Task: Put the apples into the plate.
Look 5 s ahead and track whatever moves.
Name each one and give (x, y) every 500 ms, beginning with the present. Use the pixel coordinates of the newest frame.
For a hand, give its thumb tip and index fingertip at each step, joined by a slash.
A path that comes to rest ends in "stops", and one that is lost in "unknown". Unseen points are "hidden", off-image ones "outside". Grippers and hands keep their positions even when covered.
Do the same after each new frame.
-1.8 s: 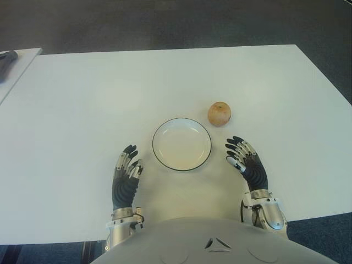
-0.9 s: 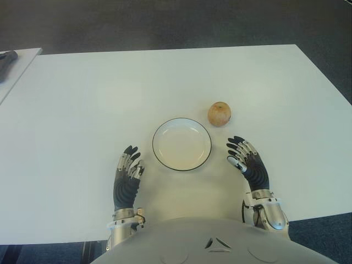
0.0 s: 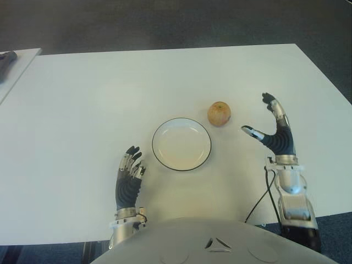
red-yellow apple: (219, 114) (219, 114) (219, 114) (219, 114) (219, 114) (219, 114) (219, 114) (219, 114) (219, 114) (218, 115) (218, 99)
right robot hand: (241, 128)/(263, 94) (219, 120)/(235, 79) (206, 115)/(214, 75) (201, 115)/(207, 78) (201, 118)/(208, 85) (204, 121)/(210, 90) (208, 124)/(214, 94) (211, 127)/(216, 97) (210, 126)/(216, 99) (210, 128)/(214, 101) (208, 114)/(215, 84)

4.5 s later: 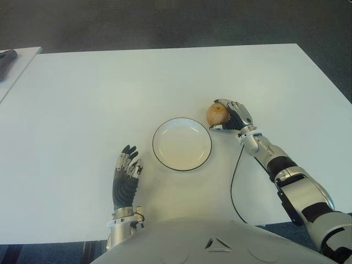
red-yellow apple: (218, 115) (218, 99) (219, 84) (218, 72) (213, 77) (201, 83) (194, 102) (190, 123) (189, 129) (190, 133) (187, 134)
right robot hand: (210, 128)/(214, 101) (208, 114)/(215, 84) (207, 100)/(216, 68) (205, 90)/(216, 55) (201, 95)/(211, 60) (189, 104)/(196, 64) (186, 123)/(186, 83) (185, 144)/(180, 106) (186, 149)/(179, 113) (187, 151)/(180, 117) (185, 152)/(177, 118)

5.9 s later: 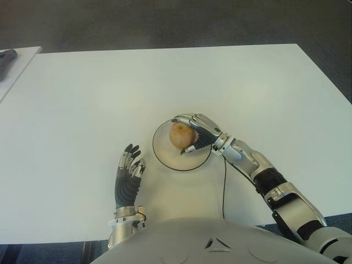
left robot hand: (143, 160)/(131, 144) (143, 160)/(131, 144) (143, 160)/(131, 144) (143, 160)/(131, 144) (143, 160)/(131, 144) (142, 160)/(131, 144) (141, 160)/(131, 144) (141, 160)/(130, 144) (139, 160)/(130, 145) (137, 161)/(129, 147) (136, 162)/(127, 148)
right robot hand: (181, 153)/(171, 120) (179, 151)/(169, 113) (178, 150)/(170, 111) (181, 142)/(176, 102) (192, 127)/(193, 88) (206, 124)/(211, 88) (219, 130)/(226, 98) (228, 138)/(233, 109) (230, 138)/(235, 114) (230, 138)/(236, 116) (228, 138)/(235, 118)

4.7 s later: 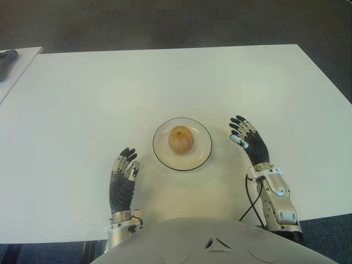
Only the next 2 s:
right robot hand: (230, 136)/(237, 116) (227, 139)/(234, 120) (223, 141)/(232, 124) stops

